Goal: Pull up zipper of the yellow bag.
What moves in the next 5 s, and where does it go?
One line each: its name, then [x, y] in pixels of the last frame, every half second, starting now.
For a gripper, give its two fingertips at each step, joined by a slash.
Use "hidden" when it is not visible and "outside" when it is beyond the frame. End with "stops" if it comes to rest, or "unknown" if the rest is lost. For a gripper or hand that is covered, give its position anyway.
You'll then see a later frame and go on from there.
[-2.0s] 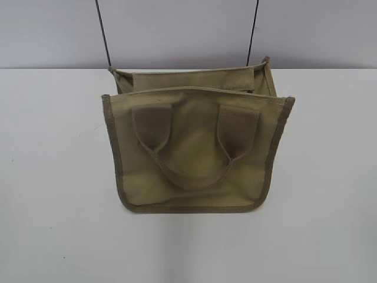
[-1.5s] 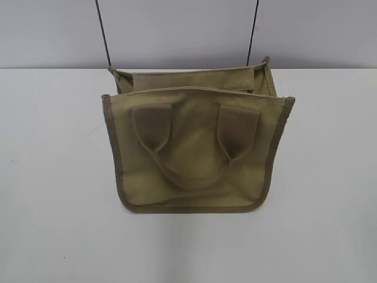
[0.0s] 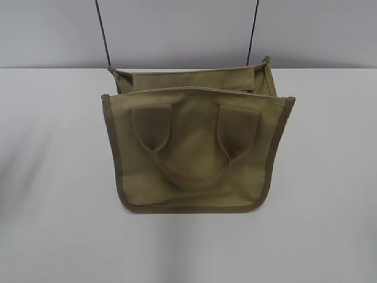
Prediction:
metal zipper pull: hidden hidden hidden hidden hidden hidden hidden [106, 91] [105, 89] [104, 85] [103, 79]
robot's left gripper: outside [67, 115]/[81, 126] [101, 134]/[108, 145] [126, 143]/[132, 153] [129, 141]/[135, 151] [142, 145]/[147, 155] [144, 146]/[144, 147] [120, 113]/[120, 114] [100, 89]/[100, 89] [93, 82]/[93, 82] [88, 65]/[88, 66]

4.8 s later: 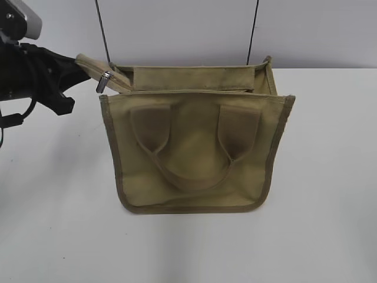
metal zipper pull: [103, 82] [103, 74] [103, 73] [103, 74] [103, 75] [105, 76] [107, 76] [109, 77] [119, 76] hidden [172, 66]
robot's left gripper: [90, 72]/[90, 72] [85, 58]/[86, 59] [85, 59]/[85, 59] [86, 60]/[86, 61] [86, 61]/[86, 61] [87, 61]/[87, 61] [89, 59]/[90, 60] [90, 59]/[91, 59] [91, 59]/[92, 59] [78, 54]/[79, 55] [73, 64]/[73, 65]
robot's right gripper: outside outside [249, 95]/[288, 95] [100, 55]/[140, 62] [81, 73]/[107, 79] [81, 87]/[105, 94] [98, 84]/[112, 89] [109, 86]/[109, 86] [120, 81]/[120, 81] [142, 85]/[142, 85] [172, 77]/[172, 77]

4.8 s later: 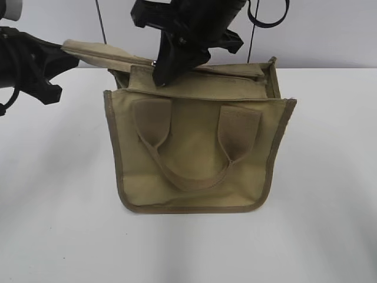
metal zipper pull: [158, 69] [188, 63] [229, 63] [247, 65] [244, 68] stops
robot's left gripper: [75, 57]/[76, 57] [71, 74]/[71, 74] [66, 78]/[67, 78] [67, 77]/[68, 77] [54, 98]/[83, 107] [56, 173]/[84, 179] outside outside stops
robot's right gripper: [157, 82]/[157, 82] [186, 75]/[186, 75] [230, 85]/[230, 85] [249, 79]/[251, 79] [252, 52]/[288, 54] outside outside outside stops

